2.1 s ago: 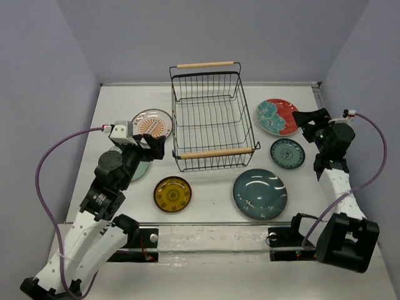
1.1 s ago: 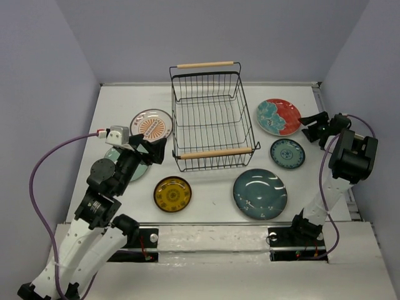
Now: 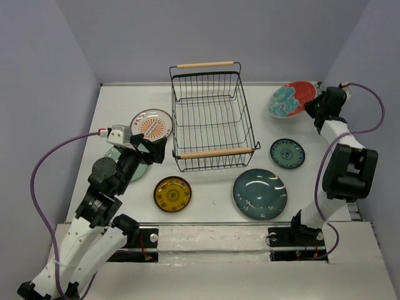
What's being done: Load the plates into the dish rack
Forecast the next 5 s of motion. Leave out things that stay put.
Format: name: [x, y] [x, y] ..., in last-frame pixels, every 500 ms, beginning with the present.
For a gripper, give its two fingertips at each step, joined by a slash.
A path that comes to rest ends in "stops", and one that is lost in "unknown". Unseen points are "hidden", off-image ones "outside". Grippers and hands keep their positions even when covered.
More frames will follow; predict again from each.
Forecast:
red and teal floral plate: [292, 99] [273, 54] hidden hidden hidden [232, 93] stops
small blue patterned plate: [288, 154] [288, 154] [288, 154] [288, 154] [288, 154] [288, 154] [288, 154] [288, 154] [288, 154] [288, 153] [296, 136]
robot's right gripper: [305, 103]/[305, 104] [266, 46]/[266, 46] [233, 71]/[234, 71] [236, 82]/[237, 81] [238, 88]/[239, 87] [238, 83]/[240, 82] [234, 75]/[248, 74] [257, 83]/[268, 84] [306, 153]/[311, 162] [298, 159]/[300, 164] [298, 159]/[298, 159]

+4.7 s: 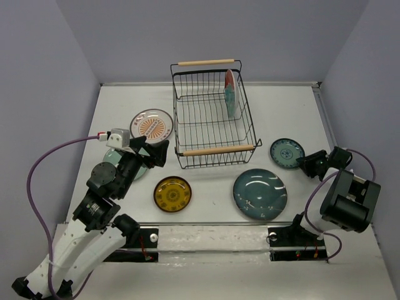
small blue patterned plate: [288, 153] [302, 125] [259, 65] [218, 63] hidden hidden hidden hidden hidden hidden hidden
robot's right gripper: [297, 159]/[298, 163] [309, 149]/[309, 149] [284, 66]/[284, 66] [220, 58]/[220, 58] [219, 70]/[219, 70] [223, 83]/[223, 83] [222, 92]/[222, 92] [224, 92]/[224, 92] [228, 91]/[228, 91] [228, 94]/[228, 94] [222, 96]/[228, 95]

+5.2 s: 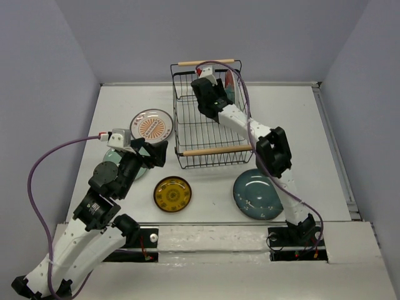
large dark teal plate: [260, 194] [260, 194] [260, 194] [260, 194] [260, 194] [260, 194] [255, 198] [239, 201] [229, 171] [215, 152] [206, 104]
robot's left gripper: [145, 138]/[167, 140] [161, 139]/[181, 146] [213, 181]/[222, 190] [225, 199]/[235, 201] [231, 203]/[241, 203] [238, 199]/[244, 198] [235, 199]/[235, 199] [219, 200]/[219, 201] [201, 168]/[202, 168] [190, 147]/[193, 148] [137, 123]/[159, 126]
robot's right gripper: [217, 96]/[226, 93] [225, 93]/[239, 90] [258, 111]/[270, 111] [263, 116]/[275, 116] [262, 122]/[273, 122] [255, 128]/[265, 128] [253, 130]/[263, 129] [239, 147]/[251, 139] [231, 157]/[239, 146] [231, 147]/[231, 146] [222, 101]/[222, 101]

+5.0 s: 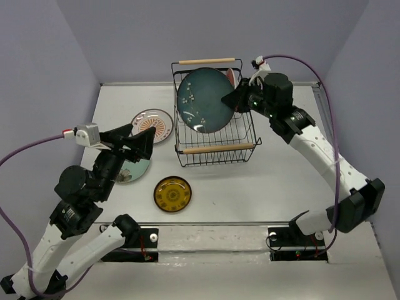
large dark teal plate: [206, 100] [200, 80] hidden hidden hidden hidden [215, 95] stops
robot's left gripper: [133, 123]/[155, 126] [136, 136]/[159, 138] [137, 135]/[160, 138] [137, 135]/[160, 137] [140, 135]/[163, 137] [141, 134]/[164, 136] stops
robot's right gripper: [222, 99]/[222, 99] [213, 76]/[213, 76] [217, 79]/[217, 79] [221, 86]/[221, 86] [222, 90]/[222, 90] [220, 91]/[221, 91] [212, 90]/[228, 89] [200, 95]/[218, 92] [182, 188]/[186, 186] [184, 201]/[192, 202] [185, 197]/[187, 198]

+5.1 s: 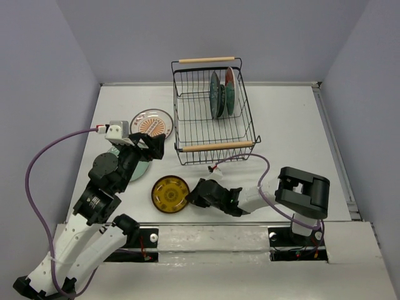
yellow patterned plate: [171, 194] [162, 198] [187, 109] [188, 70] [199, 85] [201, 92] [204, 96] [204, 98] stops
robot's left gripper: [142, 132]/[164, 133] [137, 132]/[159, 133] [119, 135]/[142, 131] [126, 134]/[149, 133] [133, 135]/[156, 135] [138, 134]/[160, 134] [139, 134]/[161, 134] [139, 134]/[162, 134] [140, 133]/[163, 133] [139, 130]/[161, 127] [124, 123]/[138, 115]
robot's right gripper: [187, 197]/[187, 197] [181, 192]/[181, 192] [216, 105]/[216, 105] [204, 72]/[204, 72] [209, 83]/[209, 83] [210, 91]/[210, 91] [212, 94]/[212, 94] [205, 100]/[206, 100] [199, 109]/[207, 108] [196, 85]/[213, 83] [209, 100]/[226, 95]

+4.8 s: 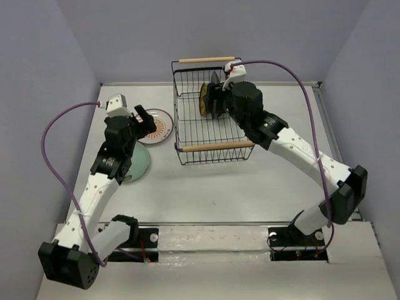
white plate with orange sunburst: [152, 126] [152, 126] [152, 126] [153, 124] [145, 119] [131, 83] [177, 97] [180, 104] [197, 72] hidden hidden
robot's left gripper: [132, 123]/[151, 117] [124, 132]/[133, 124] [124, 128]/[133, 121] [132, 128]/[136, 125] [126, 118]/[126, 118] [107, 88]/[107, 88] [149, 93]/[150, 93] [148, 99]/[162, 100] [143, 114]/[163, 115] [149, 129]/[170, 132] [151, 130]/[172, 133]
robot's right gripper: [203, 96]/[220, 92] [211, 109]/[227, 104] [212, 112]/[227, 107] [208, 114]/[222, 109] [200, 119]/[214, 112] [187, 113]/[196, 99] [191, 102]/[198, 91] [192, 96]/[192, 96] [208, 71]/[208, 71] [197, 81]/[198, 81] [201, 84]/[202, 84]

